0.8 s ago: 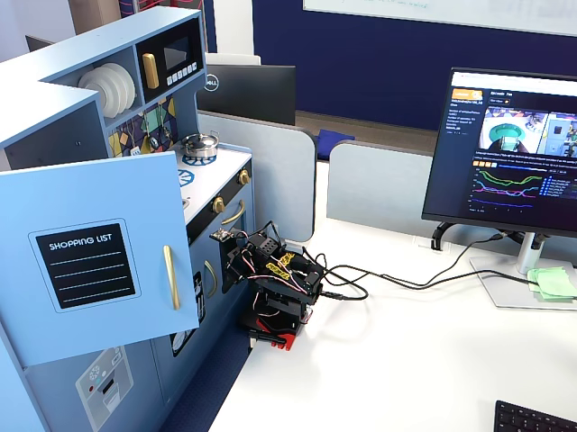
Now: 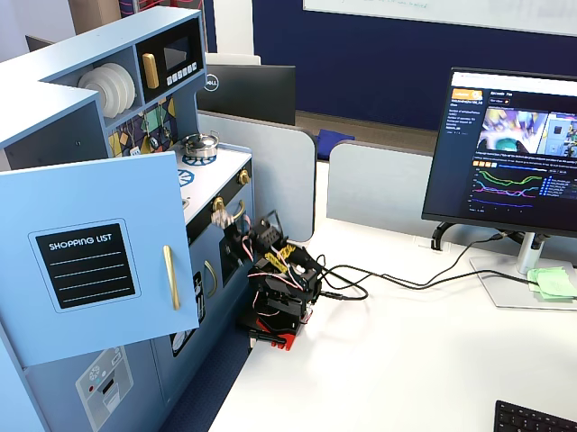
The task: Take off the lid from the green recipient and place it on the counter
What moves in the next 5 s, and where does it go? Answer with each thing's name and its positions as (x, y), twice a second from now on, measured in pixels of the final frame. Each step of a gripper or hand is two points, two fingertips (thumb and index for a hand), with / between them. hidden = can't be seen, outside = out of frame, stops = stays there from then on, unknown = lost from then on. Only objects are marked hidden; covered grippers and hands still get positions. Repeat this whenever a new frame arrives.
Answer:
green lid: hidden hidden hidden hidden hidden hidden hidden (179, 148) (182, 165) (183, 178) (183, 180)
black robot gripper: (226, 253)/(225, 262) (199, 197)/(188, 213) (183, 184)/(174, 201) (171, 181)/(165, 198) (163, 182)/(161, 195) (164, 186)/(161, 192) (175, 172)/(171, 177) (189, 153)/(184, 158) (194, 165)/(189, 170) (196, 177)/(189, 182) (202, 211)/(196, 215)
human hand: outside outside outside outside outside outside outside outside (575, 378)/(560, 369) (565, 387)/(549, 375) outside

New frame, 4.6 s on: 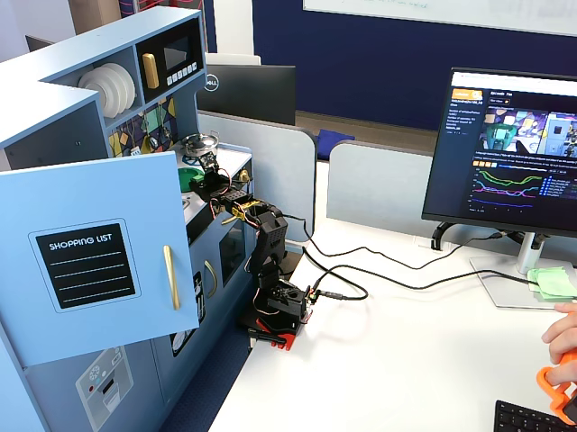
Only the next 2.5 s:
black robot gripper: (197, 179)/(189, 184) (203, 218)/(197, 223) (210, 258)/(206, 262) (216, 297)/(214, 301) (225, 294)/(224, 298) (225, 291)/(223, 293)

